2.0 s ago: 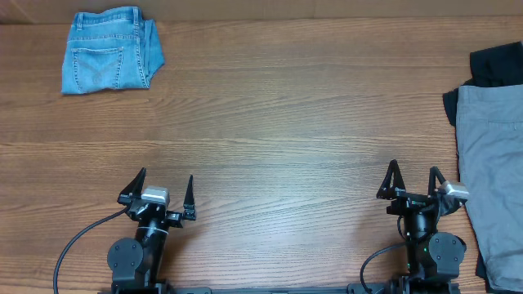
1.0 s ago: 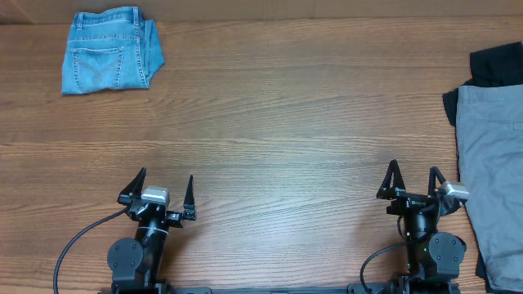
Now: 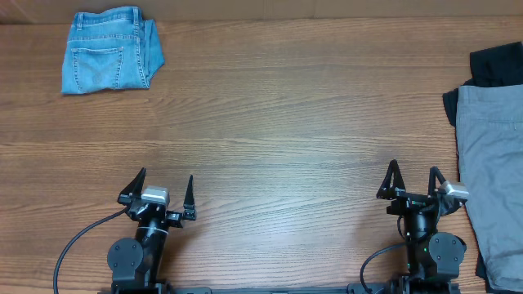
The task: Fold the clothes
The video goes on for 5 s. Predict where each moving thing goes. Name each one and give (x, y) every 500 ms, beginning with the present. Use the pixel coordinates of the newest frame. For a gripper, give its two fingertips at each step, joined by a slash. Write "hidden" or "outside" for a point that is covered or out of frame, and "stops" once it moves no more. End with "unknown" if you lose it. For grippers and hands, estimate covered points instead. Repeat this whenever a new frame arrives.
robot's right gripper: (393, 162)/(432, 169) (380, 164)/(405, 167) (364, 173)/(383, 166) (363, 173)/(384, 166) (362, 157)/(387, 154) (355, 119)/(384, 130) (424, 76)/(463, 94) (454, 88)/(494, 106) (453, 100)/(488, 112) (452, 113)/(478, 119) (459, 113)/(473, 116)

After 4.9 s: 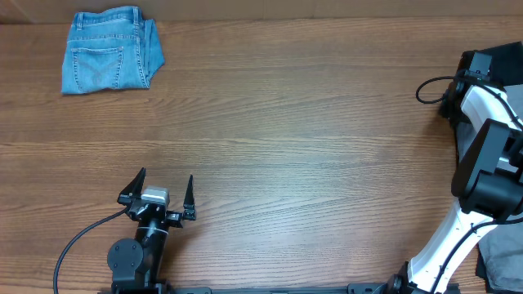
grey shorts: (507, 186) (507, 186) (507, 186) (507, 186) (507, 186) (507, 186) (507, 186) (507, 186) (508, 184) (510, 180) (429, 148)
robot's right gripper: (458, 113)/(474, 117) (467, 114)/(467, 115) (460, 112)/(475, 116) (458, 111)/(472, 114) (459, 110)/(469, 113) (466, 112)/(466, 112) (458, 110)/(468, 112) (464, 111)/(464, 111) (466, 109)/(466, 109) (477, 91)/(477, 91) (353, 67)/(353, 67)

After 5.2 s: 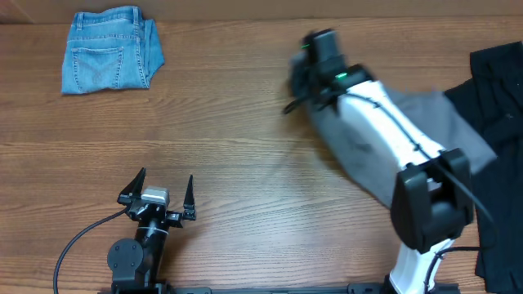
grey shorts: (397, 135) (273, 156) (273, 156) (273, 156) (273, 156) (273, 156) (273, 156) (273, 156) (273, 156) (274, 156) (277, 158)
robot's left gripper: (146, 170)/(191, 177) (146, 170)/(191, 177) (146, 170)/(191, 177) (146, 170)/(191, 177) (168, 168)/(208, 183) (174, 152)/(212, 165) (188, 127)/(224, 130) (212, 137)/(213, 137) (206, 145)/(207, 145) (206, 155)/(206, 155) (185, 164)/(185, 164)
robot's right gripper: (291, 83)/(291, 83) (178, 160)/(202, 150) (288, 119)/(332, 121) (306, 139)/(348, 148) (311, 147)/(355, 156) (301, 147)/(342, 156) (300, 152)/(338, 162) (319, 166)/(323, 167) (330, 176)/(332, 177) (336, 198)/(337, 198) (347, 197)/(347, 197)

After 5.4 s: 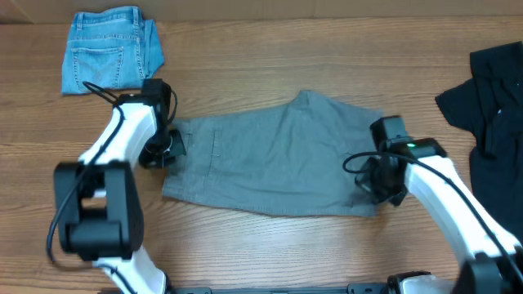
grey shorts: (279, 158) (279, 158) (279, 158) (275, 158) (263, 157) (250, 158) (250, 158) (250, 158) (250, 158) (247, 157) (244, 155)
robot's left gripper: (167, 164)/(167, 164) (206, 128)/(206, 128) (211, 140)/(211, 140) (202, 140)/(202, 140) (170, 145)/(170, 145) (147, 141)/(155, 139) (88, 174)/(127, 152) (120, 176)/(153, 159) (139, 177)/(166, 162) (161, 173)/(162, 173) (141, 152)/(141, 152)
robot's right gripper: (370, 192)/(370, 192) (350, 143)/(354, 145) (356, 147)/(358, 148) (357, 149)/(357, 149) (371, 144)/(371, 144) (366, 124)/(373, 128) (348, 141)/(385, 157) (345, 142)/(381, 157) (344, 140)/(380, 155) (336, 142)/(373, 155) (325, 161)/(358, 174)

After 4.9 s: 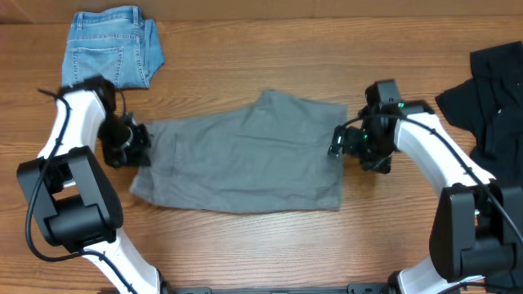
grey shorts: (245, 157) (238, 149) (267, 149) (281, 153) (291, 156) (295, 156) (297, 156) (298, 155) (297, 156) (294, 156) (292, 157)
robot's left gripper: (146, 163)/(147, 162) (159, 127)/(159, 127) (232, 125)/(232, 125) (275, 140)/(276, 140) (295, 138)/(297, 138) (315, 148)/(318, 149) (312, 146)/(331, 153) (294, 149)/(308, 153) (281, 174)/(281, 174) (260, 191)/(260, 191) (263, 174)/(264, 174)
robot's right gripper: (328, 155)/(362, 167) (322, 164)/(354, 177) (321, 161)/(351, 173) (322, 160)/(350, 171) (326, 161)/(345, 168) (328, 161)/(342, 167) (344, 159)/(365, 169) (359, 137)/(376, 147) (338, 135)/(340, 135) (356, 149)/(356, 149) (344, 144)/(344, 145)

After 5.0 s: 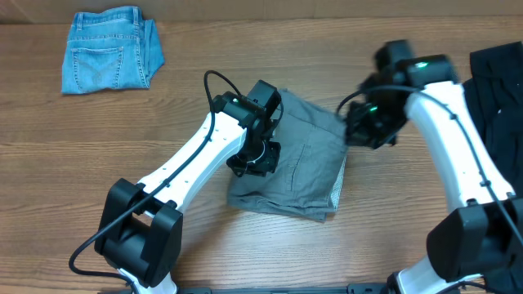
grey shorts: (292, 157) (292, 159) (293, 162) (293, 162) (293, 162) (293, 162) (296, 161) (252, 112) (209, 90) (166, 69) (141, 57)
robot's left gripper: (263, 174)/(264, 174) (256, 167)/(256, 167) (250, 191)/(250, 191) (219, 159)/(242, 159) (229, 153)/(263, 159) (249, 161)/(271, 165) (260, 160)/(262, 161) (218, 103)/(218, 103) (165, 58)/(165, 58) (138, 42)/(138, 42) (95, 60)/(96, 60)
robot's right gripper: (344, 144)/(344, 145) (319, 205)/(319, 205) (323, 220)/(323, 220) (340, 197)/(354, 203) (327, 186)/(363, 202) (327, 187)/(363, 201) (327, 186)/(363, 201) (327, 186)/(363, 201) (328, 191)/(365, 206) (330, 198)/(368, 215) (332, 203)/(370, 221)

